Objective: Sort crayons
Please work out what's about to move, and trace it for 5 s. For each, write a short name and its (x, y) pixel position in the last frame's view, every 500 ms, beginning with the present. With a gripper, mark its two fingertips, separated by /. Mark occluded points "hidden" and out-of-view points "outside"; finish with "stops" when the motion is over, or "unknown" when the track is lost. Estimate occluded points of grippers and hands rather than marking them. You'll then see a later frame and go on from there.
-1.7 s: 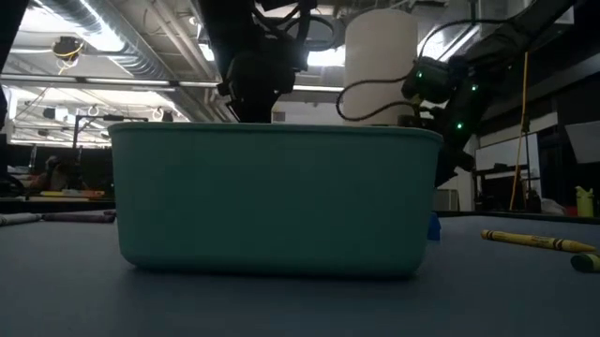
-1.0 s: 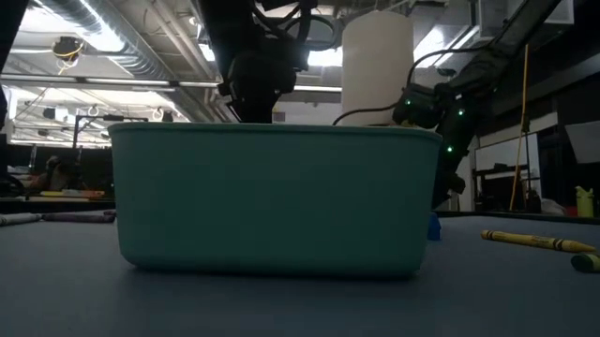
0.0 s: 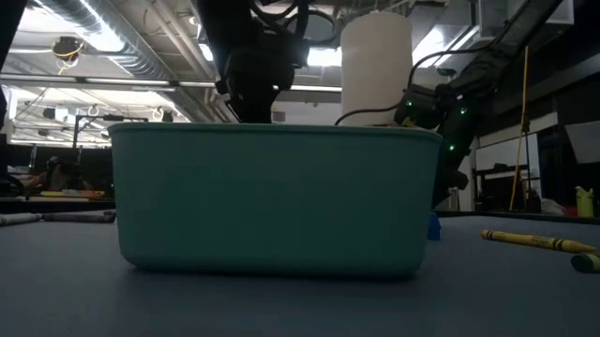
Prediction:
dark green crayon: hidden (435, 220) hidden hidden (308, 123) hidden hidden hidden hidden hidden hidden
robot's left gripper: (265, 147)/(268, 149) (263, 137)/(266, 139) (254, 111)/(256, 112) (248, 110)/(249, 110) stops
robot's right gripper: (409, 219)/(409, 219) (424, 218)/(424, 218) (430, 213)/(429, 213) (393, 168)/(392, 168) (332, 119)/(332, 119) (314, 142)/(314, 142) (313, 141)/(313, 142) (314, 143)/(313, 143) (344, 133)/(342, 134) (367, 178)/(369, 180) (343, 202)/(347, 204)

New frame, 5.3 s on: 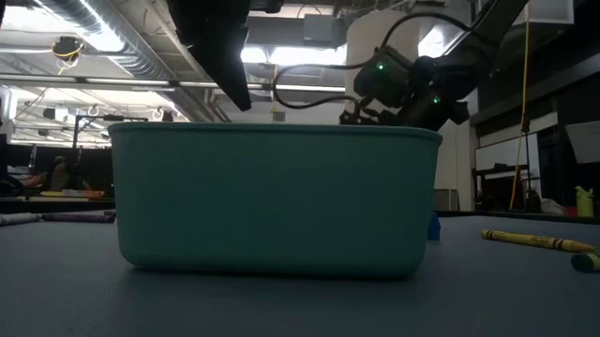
robot's left gripper: (246, 108)/(247, 108) (246, 108)/(247, 108) (246, 108)/(247, 108) (247, 108)/(248, 108) (247, 108)/(248, 108) (246, 107)/(247, 108) (206, 88)/(205, 89) (152, 43)/(153, 42) (117, 95)/(120, 96) (146, 116)/(150, 116) (157, 143)/(159, 144)
robot's right gripper: (333, 204)/(337, 206) (341, 211)/(345, 211) (360, 205)/(363, 204) (350, 208)/(354, 208) (366, 219)/(371, 216) (372, 220)/(374, 219) (373, 220)/(374, 220) (374, 186)/(374, 186) (328, 129)/(328, 129) (273, 128)/(273, 128) (263, 134)/(263, 135)

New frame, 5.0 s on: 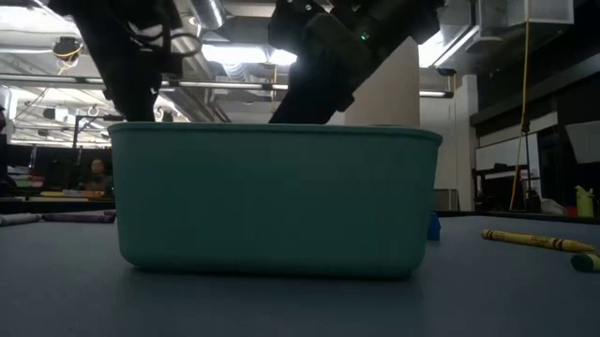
reddish purple crayon: (131, 213) (131, 213) (131, 213) (131, 213) (124, 213) (124, 213) (124, 213) hidden hidden (254, 107) (276, 104)
robot's left gripper: (157, 143)/(159, 144) (151, 175)/(150, 175) (147, 204)/(143, 205) (151, 209)/(145, 210) (152, 217)/(146, 218) (149, 218)/(147, 219) (148, 219)/(148, 219) (165, 201)/(165, 201) (213, 153)/(213, 153) (275, 97)/(275, 97) (298, 90)/(298, 89)
robot's right gripper: (263, 134)/(263, 135) (263, 134)/(263, 135) (262, 132)/(264, 136) (290, 123)/(289, 129) (375, 60)/(367, 67) (449, 98)/(438, 103) (467, 150)/(457, 151) (459, 146)/(450, 148) (460, 147)/(450, 148) (460, 147)/(451, 149) (470, 146)/(460, 151)

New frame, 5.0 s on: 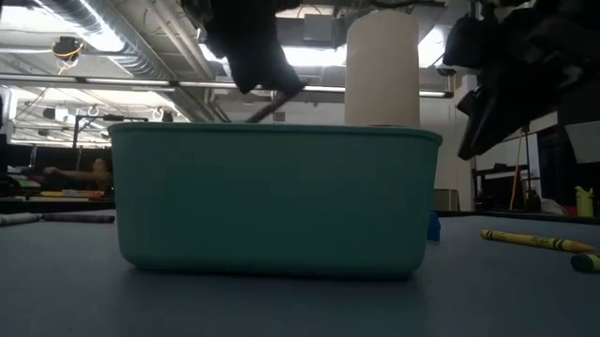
reddish purple crayon: (276, 104) (286, 124) hidden hidden hidden hidden hidden hidden hidden hidden hidden
yellow crayon: (538, 242) (538, 242) (538, 242) (538, 242) (538, 242) (534, 241) (523, 217) (456, 151) (391, 61) hidden hidden
robot's left gripper: (298, 90)/(298, 89) (301, 115)/(301, 114) (300, 118)/(301, 113) (300, 118)/(301, 113) (299, 119)/(300, 114) (299, 119)/(300, 114) (298, 111)/(298, 105) (297, 88)/(298, 81) (296, 88)/(296, 81) (268, 92)/(268, 86) (174, 110)/(170, 108)
robot's right gripper: (470, 146)/(460, 151) (467, 161)/(468, 169) (483, 206)/(485, 210) (504, 205)/(508, 209) (508, 249)/(514, 247) (509, 248)/(509, 248) (500, 212)/(500, 212) (438, 156)/(437, 156) (358, 4)/(357, 7) (309, 18)/(308, 22) (304, 10)/(297, 31)

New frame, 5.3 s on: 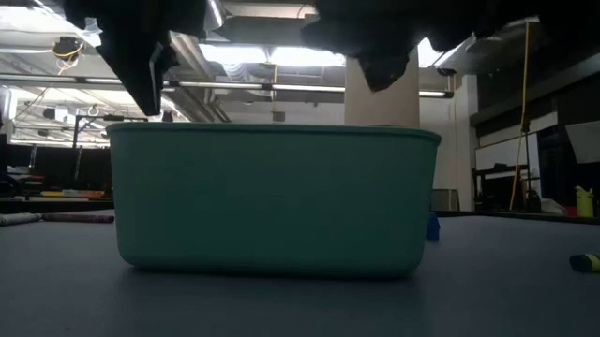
dark purple crayon: (78, 218) (78, 218) (78, 218) (78, 218) (78, 218) (81, 216) (85, 213) (252, 77) (262, 79) (271, 81) hidden
robot's left gripper: (158, 116)/(153, 115) (103, 172)/(96, 172) (88, 205)/(81, 207) (89, 222)/(81, 224) (92, 223)/(84, 225) (89, 224)/(87, 224) (130, 197)/(130, 198) (233, 107)/(233, 106) (288, 45)/(288, 45) (289, 84)/(289, 81) (291, 91)/(292, 82)
robot's right gripper: (312, 2)/(303, 28) outside (440, 27)/(424, 40) (498, 74)/(480, 83) (506, 119)/(493, 118) (502, 119)/(489, 117) (501, 118)/(489, 117) (501, 118)/(489, 117) (500, 118)/(489, 117) (486, 111)/(476, 110) (439, 98)/(439, 96)

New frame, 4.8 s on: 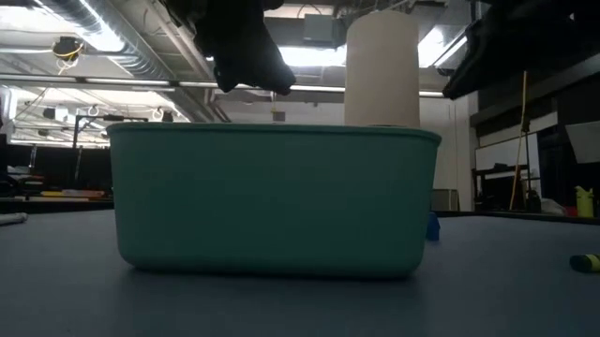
robot's right gripper: (449, 92)/(446, 90) (417, 139)/(423, 137) (375, 149)/(382, 154) (349, 182)/(356, 187) (320, 189)/(328, 193) (327, 210)/(335, 212) (331, 218)/(341, 220) (329, 220)/(338, 222) (339, 224)/(348, 224) (348, 233)/(358, 234) (354, 232)/(355, 232)

